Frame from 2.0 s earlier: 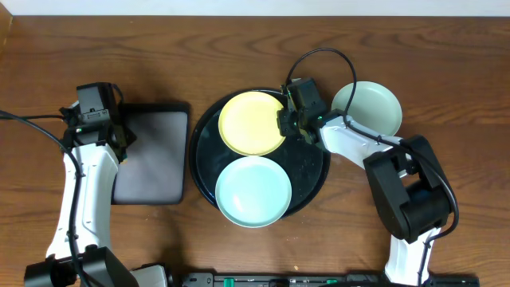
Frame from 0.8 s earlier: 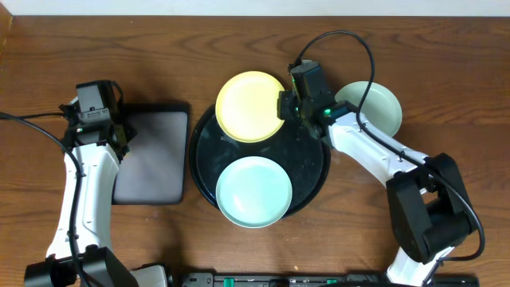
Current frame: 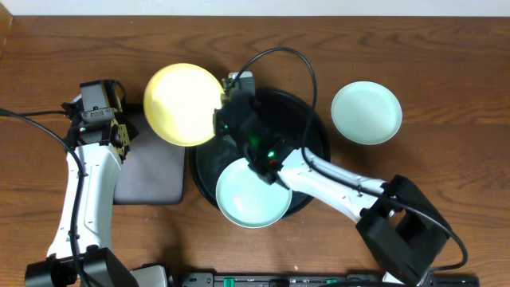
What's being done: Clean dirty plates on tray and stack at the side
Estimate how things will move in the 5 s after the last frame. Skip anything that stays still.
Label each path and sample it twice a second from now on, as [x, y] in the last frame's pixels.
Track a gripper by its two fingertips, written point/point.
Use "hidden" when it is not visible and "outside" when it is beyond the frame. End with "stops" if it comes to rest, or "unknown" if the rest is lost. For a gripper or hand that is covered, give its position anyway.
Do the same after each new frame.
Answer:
yellow plate: [185, 104] [171, 103] [166, 99] [154, 93] [139, 92] [140, 90] [160, 87] [191, 94] [231, 104] [325, 103] [356, 110]
robot's right gripper: [222, 96]/[222, 96] [209, 92]/[209, 92] [201, 85]/[201, 85] [184, 80]/[184, 80] [158, 82]/[158, 82] [157, 82]/[157, 82] [188, 70]/[188, 70] [202, 84]/[202, 84] [270, 87]/[270, 87] [368, 100]/[368, 100] [407, 121]/[407, 121]

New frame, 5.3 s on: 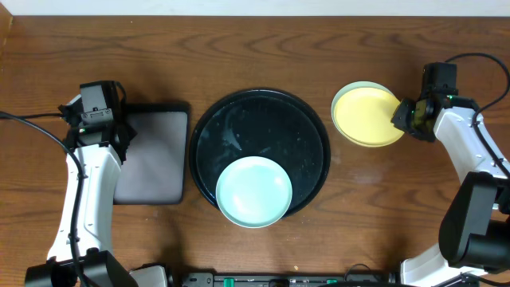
light blue plate: [253, 192] [253, 192] [253, 192] [253, 192] [253, 192] [253, 192] [252, 190] [259, 158] [268, 141] stops
robot's left gripper: [103, 140]/[104, 139] [103, 140]/[104, 139] [103, 140]/[104, 139] [103, 140]/[104, 139] [103, 140]/[104, 139] [103, 140]/[104, 139] [103, 140]/[104, 139] [103, 140]/[104, 139] [103, 140]/[104, 139] [111, 133]/[113, 132] [113, 133]/[114, 132]
robot's right gripper: [401, 120]/[410, 125] [378, 125]/[400, 135] [307, 154]/[331, 156] [270, 181]/[293, 174] [282, 174]/[291, 171] [281, 175]/[290, 172] [284, 177]/[287, 176] [287, 150]/[287, 150] [303, 138]/[304, 138] [292, 141]/[310, 139] [297, 137]/[303, 136]

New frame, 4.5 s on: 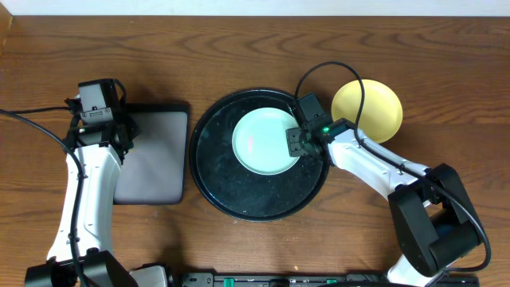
green and yellow sponge: hidden [124, 132] [124, 132] [124, 131] [129, 129] [134, 127] [141, 126] [157, 125] [169, 126] [187, 130] [212, 136]
robot's left gripper: [112, 133]/[113, 132] [113, 133]/[114, 132] [113, 133]/[114, 132] [113, 133]/[114, 132] [113, 133]/[114, 132] [122, 128]/[123, 127] [137, 126]/[139, 125] [150, 128]/[152, 128] [168, 131]/[170, 130] [182, 129]/[184, 129] [224, 135]/[226, 136]
robot's right gripper: [291, 141]/[310, 138] [298, 136]/[301, 136] [290, 134]/[306, 130] [300, 137]/[300, 137] [292, 134]/[303, 130] [289, 139]/[308, 132] [295, 136]/[297, 135] [284, 140]/[307, 130] [280, 141]/[305, 129] [290, 133]/[326, 119] [302, 127]/[340, 119]

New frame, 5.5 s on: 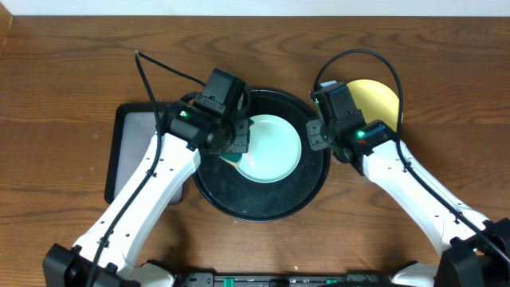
green and yellow sponge: [237, 143] [240, 135] [242, 137] [244, 143] [246, 141] [249, 140] [249, 139] [249, 138] [248, 136] [248, 134] [249, 130]
robot's left gripper: [234, 138]/[236, 138] [238, 130]/[239, 130] [238, 135]/[240, 135] [242, 140]/[244, 140] [246, 137]/[248, 137] [246, 135]/[248, 135] [247, 135]/[249, 135] [247, 133]/[249, 134] [247, 133]/[249, 133] [246, 130]/[248, 130] [247, 125]/[249, 125]
robot's right gripper: [315, 125]/[327, 122] [314, 125]/[327, 122] [314, 125]/[327, 122] [314, 125]/[321, 123] [311, 128]/[320, 126] [303, 132]/[310, 131] [301, 132]/[306, 131] [298, 135]/[303, 134] [297, 138]/[300, 137] [298, 139]/[298, 139] [296, 141]/[296, 141]

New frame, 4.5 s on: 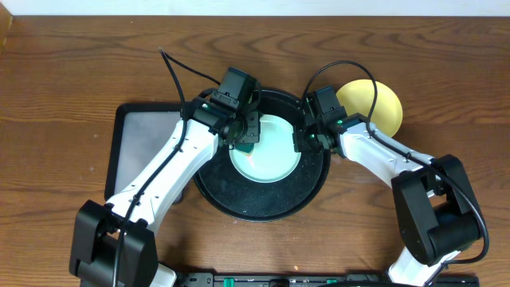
green and yellow sponge: [248, 134] [249, 130] [254, 124] [252, 132] [250, 135] [248, 139] [246, 140] [245, 140] [246, 128] stops
robot's right gripper: [298, 139]/[298, 139] [296, 141]/[296, 141] [295, 139]/[296, 139] [294, 139]/[299, 139] [294, 139]/[299, 139] [293, 132]/[297, 132] [294, 131]/[294, 131] [291, 130]/[296, 129] [292, 131]/[295, 131] stops

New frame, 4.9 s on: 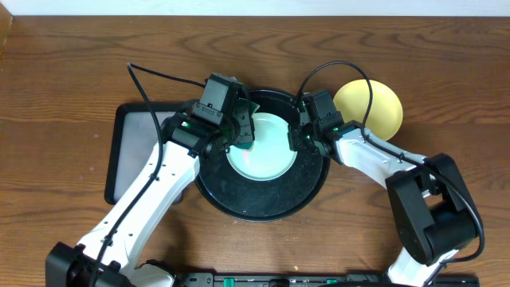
green and yellow sponge: [245, 126] [245, 128] [244, 131] [244, 133] [245, 134] [246, 133] [247, 130] [248, 133] [247, 138] [262, 133] [267, 133]
robot's left gripper: [242, 125]/[244, 125] [240, 125]/[242, 125] [241, 127]/[243, 127] [241, 130]/[243, 129] [244, 130]/[246, 130] [242, 129]/[243, 129] [244, 127]/[246, 127] [244, 132]/[246, 131] [246, 136]/[248, 136] [265, 131]/[266, 130] [274, 132]/[275, 132]
robot's right gripper: [292, 133]/[292, 133] [301, 132]/[301, 132] [301, 138]/[301, 138] [291, 136]/[302, 136] [293, 136]/[298, 136] [298, 136]/[299, 136] [298, 137]/[298, 137] [298, 137]/[298, 137] [298, 137]/[298, 137] [302, 136]/[302, 136] [302, 135]/[302, 135]

